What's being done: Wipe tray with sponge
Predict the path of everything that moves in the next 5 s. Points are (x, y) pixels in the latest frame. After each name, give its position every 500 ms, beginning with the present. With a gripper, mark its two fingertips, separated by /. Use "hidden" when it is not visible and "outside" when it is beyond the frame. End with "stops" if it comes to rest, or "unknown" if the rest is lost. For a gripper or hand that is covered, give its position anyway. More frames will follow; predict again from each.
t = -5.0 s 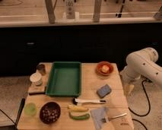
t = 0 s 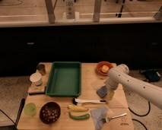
blue sponge: (104, 91) (102, 89) (100, 88) (98, 86) (96, 84) (94, 83) (92, 81) (90, 79) (88, 77) (86, 76) (85, 74)
robot gripper: (108, 101)/(105, 94) (106, 98)/(103, 92) (104, 96)/(101, 89) (102, 93)/(99, 87) (100, 91)/(97, 85) (99, 88)/(95, 83) (97, 86)/(93, 80) (95, 83)/(91, 78) (93, 81)/(89, 76) (91, 78)/(87, 73) (89, 76)/(85, 71)

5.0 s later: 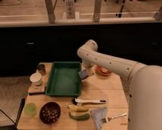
blue sponge: (85, 74) (83, 75) (82, 75) (81, 76) (80, 76) (78, 77) (77, 77) (76, 78) (75, 78) (73, 79) (72, 79)
robot gripper: (89, 76)/(85, 71) (88, 76)/(83, 72) (87, 76)/(82, 72) (85, 76)/(81, 72) (84, 77)/(80, 73) (83, 77)/(78, 73) (82, 77)/(77, 74) (80, 77)/(76, 74) (79, 78)/(74, 75) (78, 78)/(73, 75) (77, 78)/(72, 75)

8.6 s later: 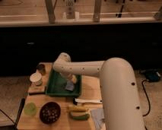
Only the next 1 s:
blue sponge: (70, 85) (70, 84) (66, 82)
robot gripper: (74, 83)/(69, 81) (74, 82)/(69, 80) (70, 80)/(64, 78)

